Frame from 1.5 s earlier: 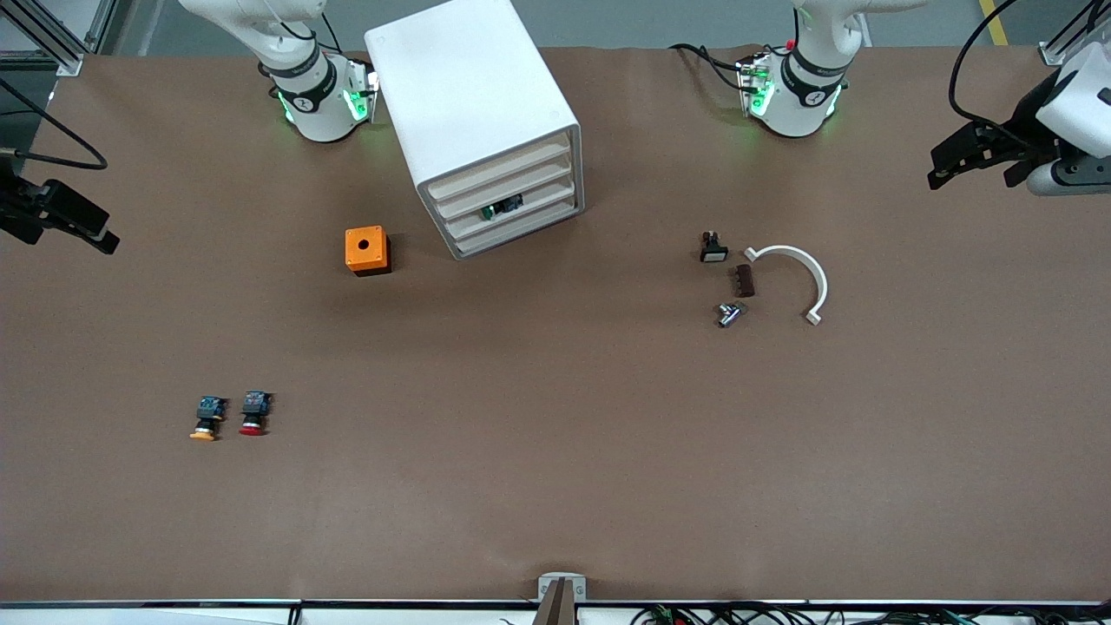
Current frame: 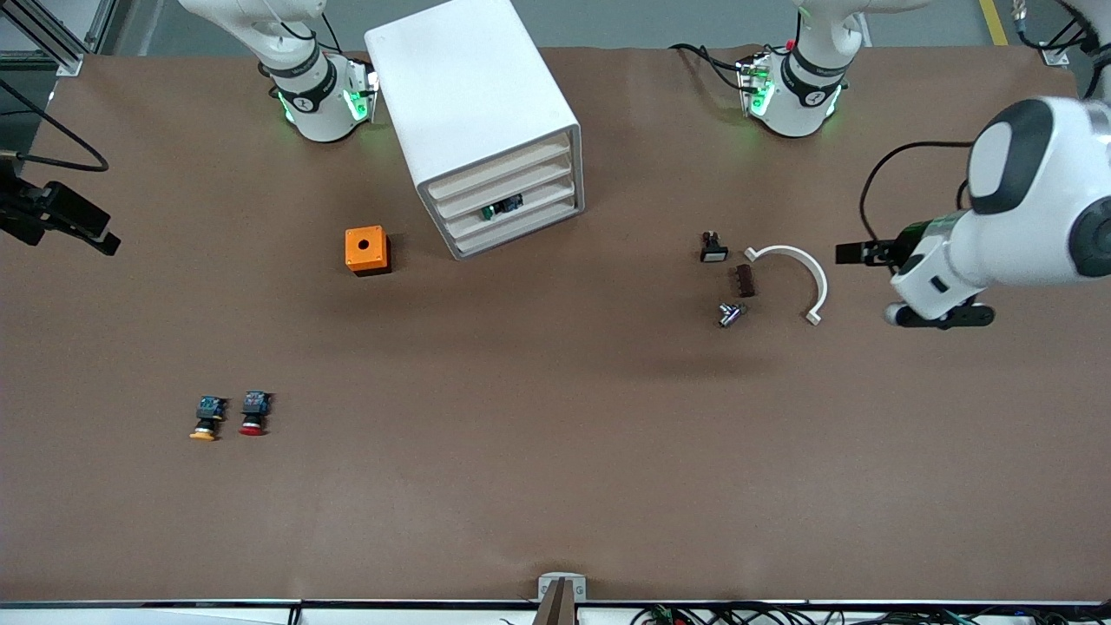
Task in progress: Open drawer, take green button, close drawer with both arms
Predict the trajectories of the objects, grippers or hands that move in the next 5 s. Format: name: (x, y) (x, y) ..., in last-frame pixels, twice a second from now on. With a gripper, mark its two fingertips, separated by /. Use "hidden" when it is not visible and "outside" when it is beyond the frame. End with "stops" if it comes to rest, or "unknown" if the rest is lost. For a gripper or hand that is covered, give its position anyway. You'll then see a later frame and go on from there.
green push button: (502, 207) (502, 207) (502, 207) (502, 207) (502, 207) (502, 207) (502, 207) (502, 207) (504, 209) (509, 215) (520, 233)
white drawer: (495, 179) (495, 179) (495, 179) (495, 179) (495, 179) (495, 179) (495, 179) (495, 179) (496, 181) (501, 187) (510, 203)
robot's left gripper: (838, 256)/(893, 255) (748, 290)/(798, 276) (665, 292)/(706, 263) (603, 282)/(624, 239) (565, 270)/(571, 230) (548, 244)/(548, 219) (544, 218)/(544, 199) (546, 198)/(546, 184) (545, 190)/(545, 184) (546, 192)/(546, 188) (560, 221)/(560, 216)
robot's right gripper: (43, 239)/(113, 249) (64, 235)/(132, 248) (119, 215)/(176, 243) (167, 203)/(215, 241) (211, 193)/(254, 236) (252, 184)/(292, 230) (291, 178)/(329, 226) (327, 176)/(361, 226) (364, 197)/(395, 244) (396, 204)/(426, 249) (430, 210)/(457, 253)

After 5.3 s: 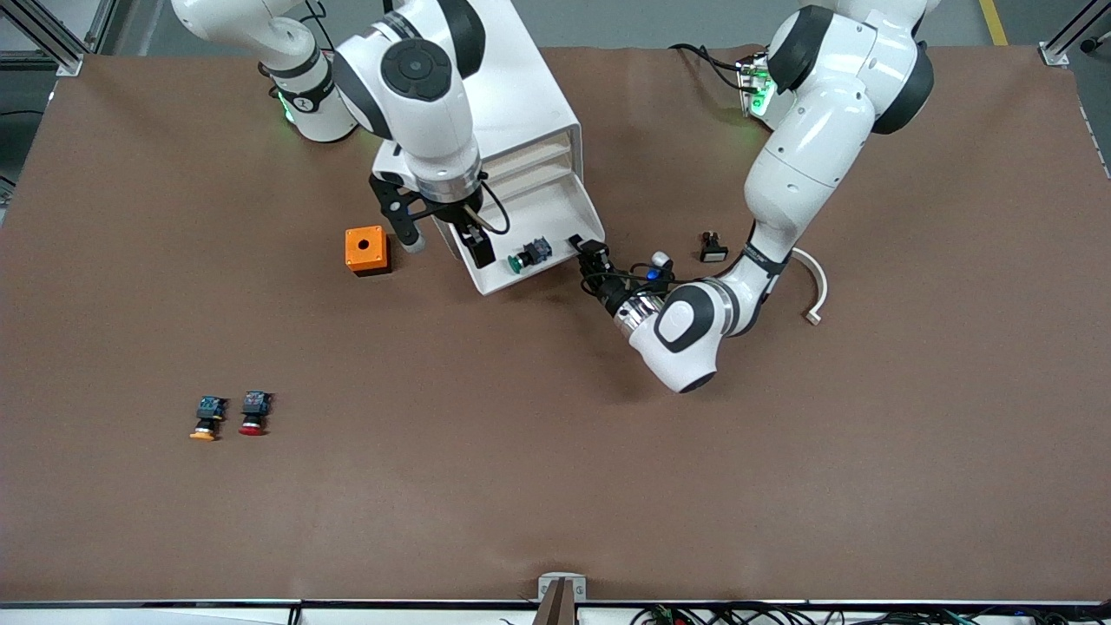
green push button: (531, 254) (531, 258) (530, 262) (530, 266) (530, 266) (530, 267) (517, 281) (464, 308) (384, 343) (328, 369) (301, 386)
robot's left gripper: (571, 241)/(571, 236) (577, 253)/(576, 242) (581, 282)/(585, 249) (598, 320)/(618, 278) (607, 346)/(635, 307) (620, 367)/(652, 330) (631, 372)/(668, 340) (619, 379)/(660, 352) (596, 362)/(638, 339) (561, 324)/(603, 304) (541, 283)/(583, 267)
robot's right gripper: (454, 220)/(479, 262) (479, 243)/(501, 284) (499, 253)/(521, 291) (515, 247)/(536, 283) (521, 243)/(544, 278) (528, 257)/(538, 272) (521, 269)/(532, 284) (463, 296)/(478, 310) (384, 326)/(403, 338) (317, 353)/(339, 360) (281, 380)/(304, 384)

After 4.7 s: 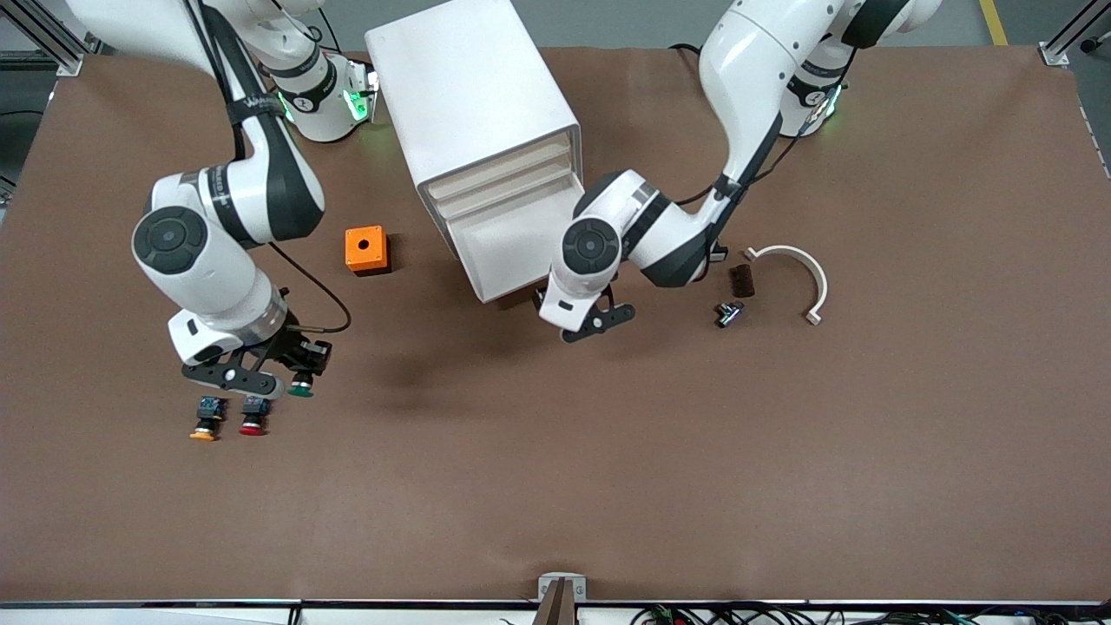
green push button: (302, 380) (300, 391) (298, 402) (295, 413) stops
white drawer: (523, 227) (520, 223) (517, 219) (514, 215) (507, 202) (500, 189) (495, 179) stops
robot's left gripper: (550, 300)/(593, 283) (537, 276)/(579, 259) (534, 272)/(575, 255) (526, 269)/(567, 250) (517, 253)/(556, 233) (509, 238)/(547, 217) (502, 222)/(539, 200) (498, 217)/(534, 194) (499, 214)/(535, 191) (501, 242)/(540, 216) (571, 312)/(611, 282)
robot's right gripper: (295, 365)/(317, 370) (279, 392)/(301, 396) (280, 402)/(300, 406) (284, 407)/(303, 410) (266, 407)/(305, 414) (241, 408)/(287, 418) (203, 394)/(252, 403) (149, 368)/(200, 375) (113, 335)/(169, 340) (99, 304)/(159, 308) (79, 264)/(143, 269)

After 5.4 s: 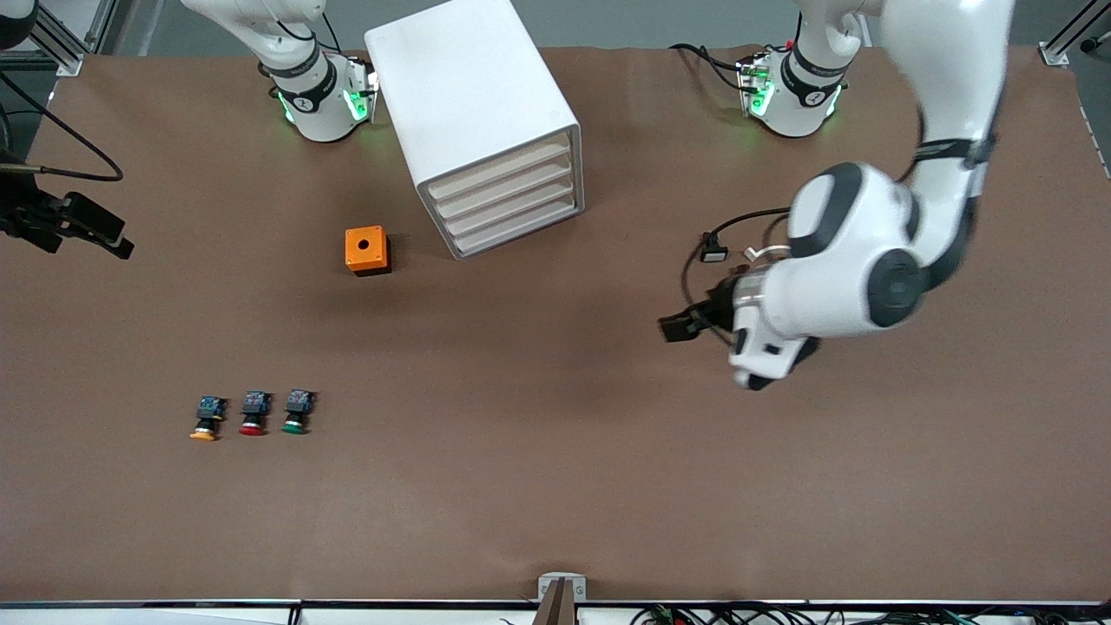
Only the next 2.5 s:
robot's left gripper: (660, 325)/(704, 298) (806, 268)/(862, 257) (878, 222)/(938, 219) (895, 223)/(958, 219) (939, 214)/(1008, 213) (941, 209)/(1011, 209)
robot's right gripper: (62, 248)/(128, 253) (54, 231)/(122, 237) (51, 230)/(119, 237) (37, 244)/(107, 251) (30, 252)/(101, 259) (30, 253)/(100, 259)

